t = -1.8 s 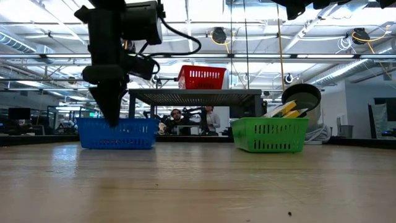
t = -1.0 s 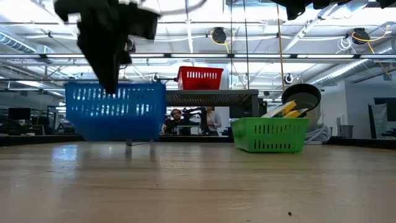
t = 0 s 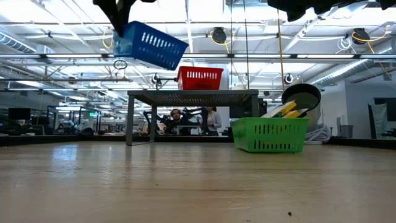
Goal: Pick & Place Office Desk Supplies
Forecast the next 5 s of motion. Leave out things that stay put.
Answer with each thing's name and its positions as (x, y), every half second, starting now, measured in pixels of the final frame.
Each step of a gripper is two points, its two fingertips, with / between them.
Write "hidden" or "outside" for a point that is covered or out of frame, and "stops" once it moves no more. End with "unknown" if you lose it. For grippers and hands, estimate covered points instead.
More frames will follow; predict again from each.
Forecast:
blue plastic basket: (150, 46) (144, 46) (127, 46) (140, 56) (144, 65) (144, 72) (151, 76) (159, 74) stops
robot's left gripper: (119, 36)/(118, 36) (120, 36)/(119, 36) (132, 32)/(132, 31) (150, 42)/(150, 42) (158, 54)/(159, 54) (160, 64)/(161, 64) (170, 72)/(170, 71) (179, 68)/(180, 68) (177, 70)/(178, 69) (178, 70)/(181, 68) (184, 66)/(192, 61)
robot's right gripper: (275, 3)/(270, 7) (275, 1)/(270, 7) outside (278, 13)/(274, 21) (285, 33)/(281, 39) (284, 31)/(280, 38) (284, 31)/(280, 38) (287, 29)/(283, 36) stops

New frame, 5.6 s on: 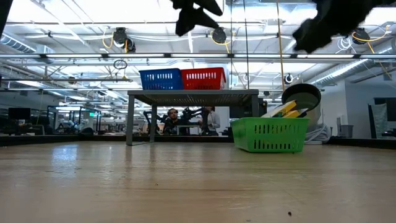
green plastic basket: (270, 134) (270, 134) (270, 134) (273, 134) (278, 129) (277, 133) stops
robot's left gripper: (217, 28)/(221, 16) (217, 19)/(219, 7) (205, 27)/(207, 16) (206, 25)/(208, 14) (206, 25)/(208, 14) (206, 25)/(208, 14) (205, 23)/(207, 12) (203, 22)/(204, 9) (201, 22)/(203, 10) stops
robot's right gripper: (300, 42)/(294, 48) (288, 107)/(282, 107) (290, 124)/(286, 123) (298, 122)/(292, 122) (301, 155)/(296, 154) (302, 132)/(295, 133) (292, 121)/(287, 120) (292, 124)/(287, 122) (291, 124)/(286, 122) (287, 126)/(283, 124) (296, 143)/(292, 141)

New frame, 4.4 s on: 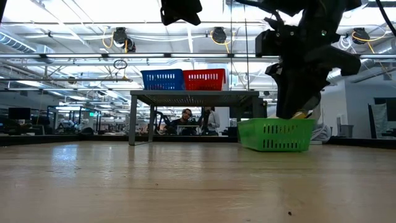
red plastic basket: (204, 80) (204, 80) (204, 80) (204, 80) (204, 80) (204, 80) (204, 80) (203, 81) (202, 81) (200, 81) (196, 81)
green plastic basket: (277, 134) (278, 134) (277, 135) (281, 128) (283, 112) (270, 99) (257, 85) (246, 76) (244, 74) (241, 74) (239, 73)
robot's left gripper: (199, 24)/(201, 12) (199, 24)/(201, 12) (199, 24)/(201, 11) (199, 24)/(201, 11) (199, 24)/(201, 11) (204, 20)/(206, 7) (205, 19)/(208, 5) (204, 19)/(207, 6) (201, 18)/(203, 3) stops
robot's right gripper: (286, 123)/(282, 122) (298, 144)/(294, 141) (287, 140)/(283, 139) (292, 153)/(292, 153) (297, 101)/(297, 101) (268, 70)/(268, 70) (260, 84)/(260, 84) (249, 81)/(249, 81) (245, 79)/(245, 79) (243, 78)/(243, 78) (239, 77)/(239, 77)

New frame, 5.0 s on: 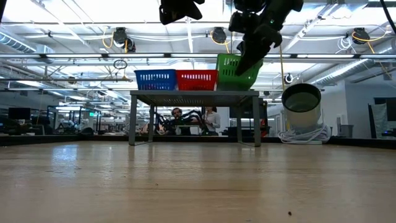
robot's left gripper: (201, 18)/(203, 3) (200, 16)/(203, 1) (200, 16)/(203, 1) (200, 16)/(203, 1) (197, 19)/(199, 4) (201, 15)/outside outside outside outside outside (70, 8)/outside
robot's right gripper: (239, 77)/(239, 77) (241, 79)/(241, 79) (246, 83)/(246, 83) (240, 80)/(240, 80) (237, 77)/(236, 77) (244, 77)/(242, 76) (266, 20)/(263, 25) outside (342, 35)/(331, 48) (322, 39)/(313, 49) (323, 52)/(313, 61)

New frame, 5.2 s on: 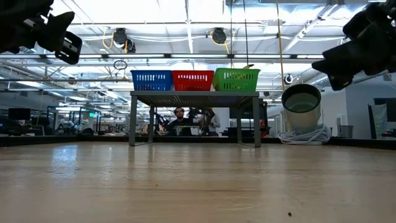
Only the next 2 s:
robot's left gripper: (70, 12)/outside (77, 28)/(57, 13) (89, 50)/(75, 38) (101, 71)/(92, 62) (96, 83)/(86, 74)
robot's right gripper: (325, 61)/(316, 70) (327, 70)/(318, 79) (315, 92)/(310, 97) (306, 90)/(302, 95) (305, 93)/(302, 98)

